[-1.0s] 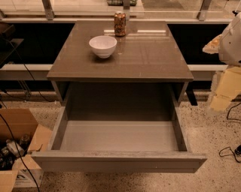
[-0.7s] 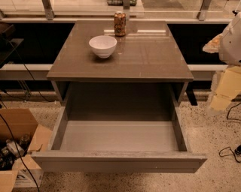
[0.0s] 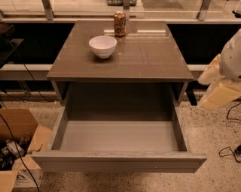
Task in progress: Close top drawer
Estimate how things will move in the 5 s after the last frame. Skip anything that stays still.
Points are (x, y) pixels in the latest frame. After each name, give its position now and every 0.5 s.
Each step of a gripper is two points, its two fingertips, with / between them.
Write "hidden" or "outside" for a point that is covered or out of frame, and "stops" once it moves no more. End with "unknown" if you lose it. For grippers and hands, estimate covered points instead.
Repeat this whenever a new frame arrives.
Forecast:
gray top drawer: (119, 128) (119, 128) (119, 128) (119, 128) (119, 128) (119, 127) (119, 124) (119, 120) (119, 119) (119, 114) (119, 109)
robot gripper with yellow fingers: (199, 81)/(202, 107) (194, 116)/(196, 135) (188, 150)/(190, 163) (182, 172)/(184, 180) (175, 165)/(176, 172) (169, 160)/(170, 167) (167, 158)/(168, 164) (163, 155)/(164, 160) (163, 154)/(165, 160) (157, 147)/(158, 153) (152, 140)/(152, 145)

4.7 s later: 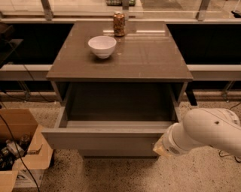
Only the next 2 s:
gray top drawer: (119, 113) (119, 108) (119, 103) (119, 99) (119, 95)
robot gripper with yellow fingers: (155, 145)/(155, 151) (151, 138)/(151, 142) (146, 129)/(146, 133) (144, 118)/(141, 127) (144, 107)/(134, 131)

